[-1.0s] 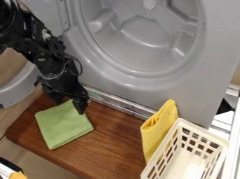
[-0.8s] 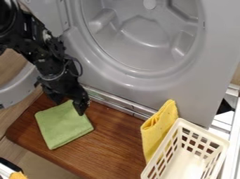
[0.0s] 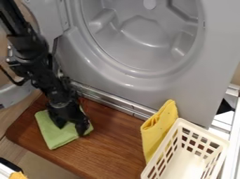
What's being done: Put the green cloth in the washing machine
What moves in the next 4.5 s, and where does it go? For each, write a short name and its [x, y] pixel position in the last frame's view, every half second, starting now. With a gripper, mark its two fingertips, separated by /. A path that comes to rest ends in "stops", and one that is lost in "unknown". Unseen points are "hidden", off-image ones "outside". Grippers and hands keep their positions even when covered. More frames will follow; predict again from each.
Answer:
green cloth: [63, 124] [65, 125] [68, 128] [86, 98] [105, 67] [123, 42] [141, 50] [144, 49] [142, 52] [142, 53]
black robot gripper: [61, 129]/[81, 136] [65, 129]/[79, 136] [70, 131]/[78, 136] [87, 102]/[92, 105] [104, 72]/[107, 74] [123, 47]/[126, 48] [146, 60]/[149, 62] [142, 56]/[157, 61] [137, 54]/[157, 60] [129, 46]/[150, 50]

